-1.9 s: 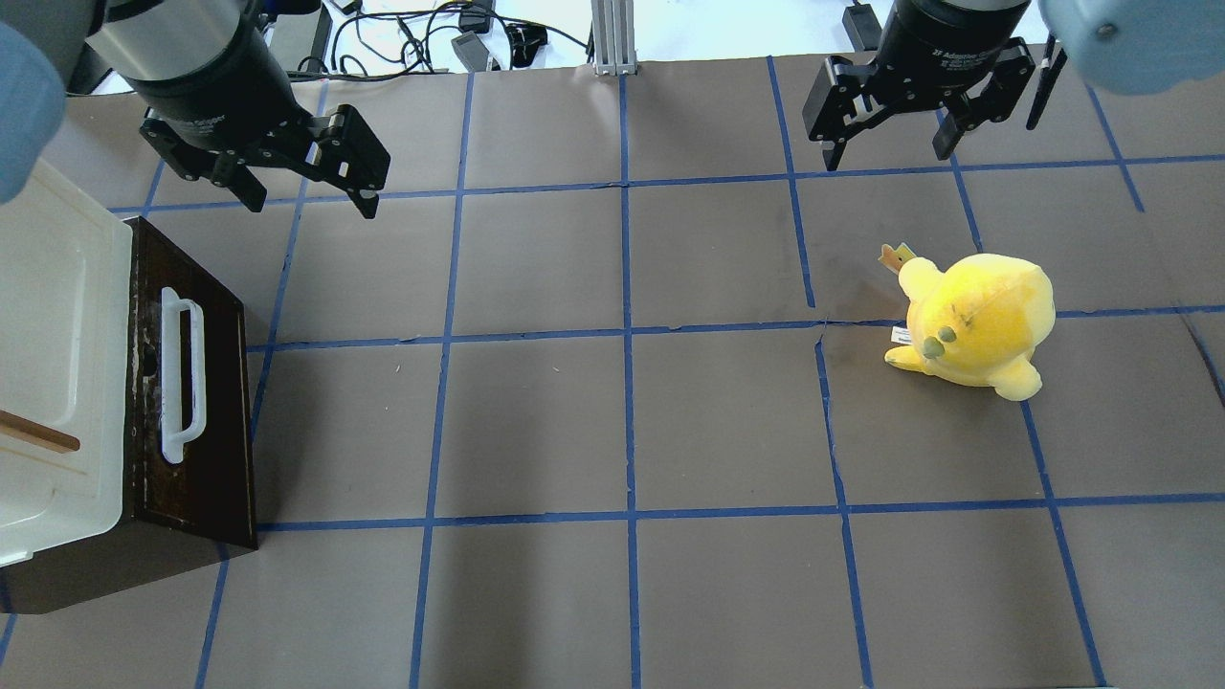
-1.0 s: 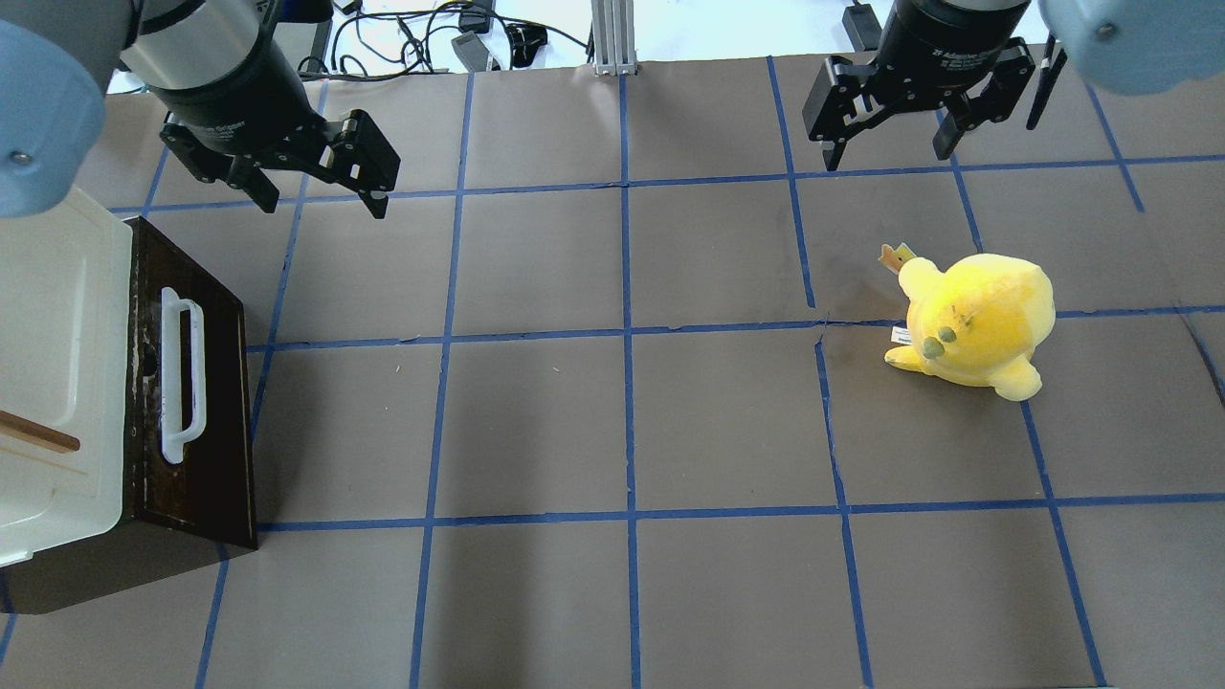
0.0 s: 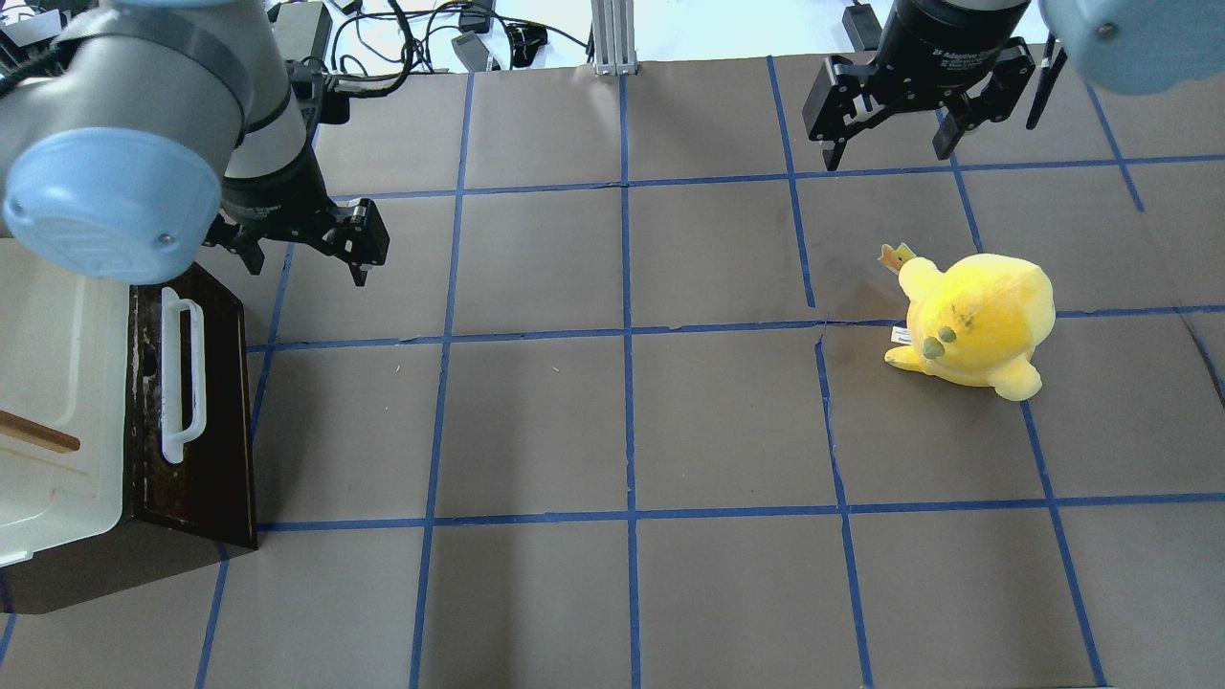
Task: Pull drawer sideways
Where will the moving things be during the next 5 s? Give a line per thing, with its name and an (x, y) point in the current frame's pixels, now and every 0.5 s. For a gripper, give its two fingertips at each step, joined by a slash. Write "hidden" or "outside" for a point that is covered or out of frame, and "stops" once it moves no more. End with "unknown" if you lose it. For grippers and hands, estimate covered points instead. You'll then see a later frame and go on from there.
robot's left gripper: (267, 268)/(361, 277) (250, 323)/(337, 337) (229, 333)/(314, 350) (211, 332)/(291, 360) (197, 334)/(273, 369) (183, 324)/(255, 364) (169, 325)/(236, 363) (170, 330)/(229, 364) (175, 333)/(226, 363) stops

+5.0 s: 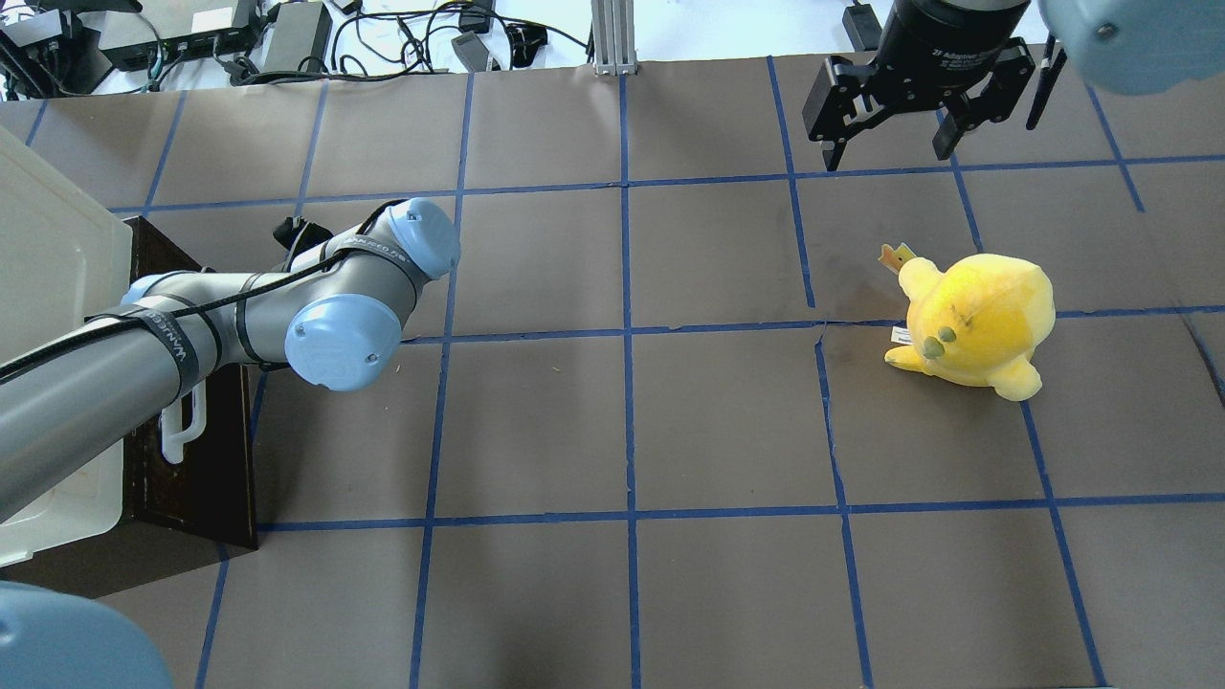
dark wooden drawer with white handle: (163, 375) (163, 375) (163, 375) (163, 375) (163, 375) (163, 375) (163, 375) (170, 373) (184, 371) (199, 370) (205, 368)
robot's left gripper: (173, 334)/(218, 360) (162, 338)/(208, 364) (164, 337)/(210, 363) (167, 338)/(206, 361) (171, 342)/(201, 360) (174, 344)/(199, 358) (177, 345)/(197, 356) (192, 336)/(211, 347) (210, 331)/(228, 341) (242, 329)/(259, 340) (260, 321)/(277, 332)

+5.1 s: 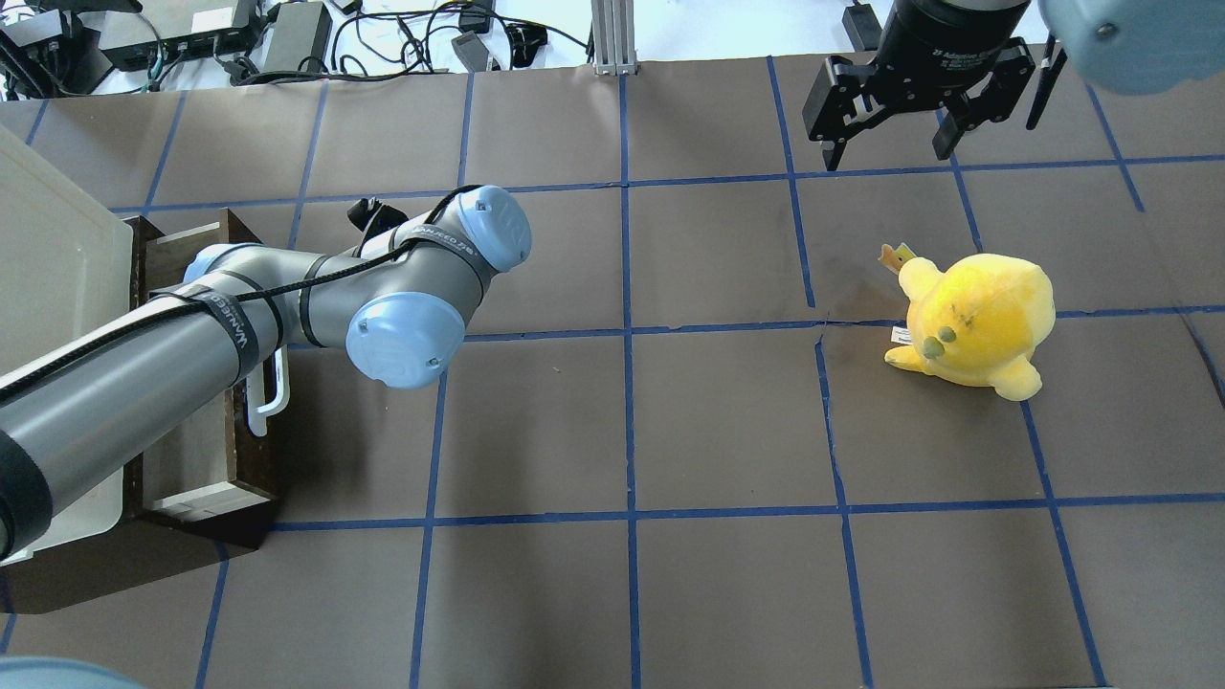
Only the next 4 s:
robot's left gripper: (262, 320)/(279, 331) (273, 319)/(290, 331) (277, 320)/(297, 334) (275, 305)/(320, 335) (381, 286)/(433, 310) (436, 264)/(497, 277) (331, 228)/(424, 228) (238, 239)/(342, 234) (236, 241)/(339, 235)

